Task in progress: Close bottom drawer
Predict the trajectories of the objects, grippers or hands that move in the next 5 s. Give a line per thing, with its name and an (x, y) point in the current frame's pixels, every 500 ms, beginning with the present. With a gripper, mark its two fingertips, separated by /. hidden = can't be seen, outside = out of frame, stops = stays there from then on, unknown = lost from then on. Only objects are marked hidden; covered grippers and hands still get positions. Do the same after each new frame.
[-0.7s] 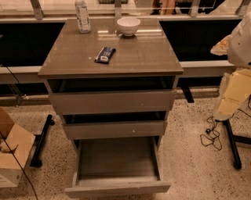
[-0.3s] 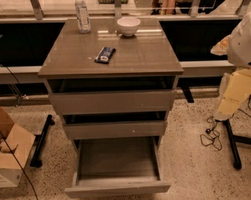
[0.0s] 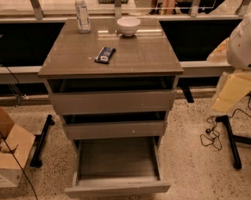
robot gripper with yellow fingers: (217, 111)/(212, 105) (197, 113)/(194, 105) (176, 125)/(175, 119) (166, 135)/(165, 131) (160, 145)/(159, 142) (155, 155)/(154, 152) (153, 162)/(152, 160) (150, 169)/(149, 167) (148, 179)/(147, 176) (146, 186)/(145, 183) (143, 189)/(141, 187)

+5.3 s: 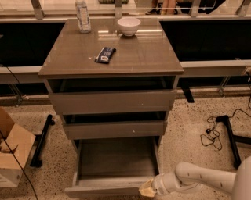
gray wooden drawer: (118, 168) (118, 167) (118, 165) (117, 163) (117, 161) (118, 159) (118, 157) (118, 155) (118, 154) (118, 151) (118, 149)
robot gripper with yellow fingers: (140, 192)/(139, 189) (139, 193)/(138, 190) (138, 191)/(137, 189) (134, 189)/(133, 186) (130, 186)/(129, 183) (130, 183)/(129, 180) (131, 174)/(129, 171) (125, 172)/(125, 170) (120, 171)/(120, 169) (118, 168)/(119, 164) (113, 170)/(117, 160)

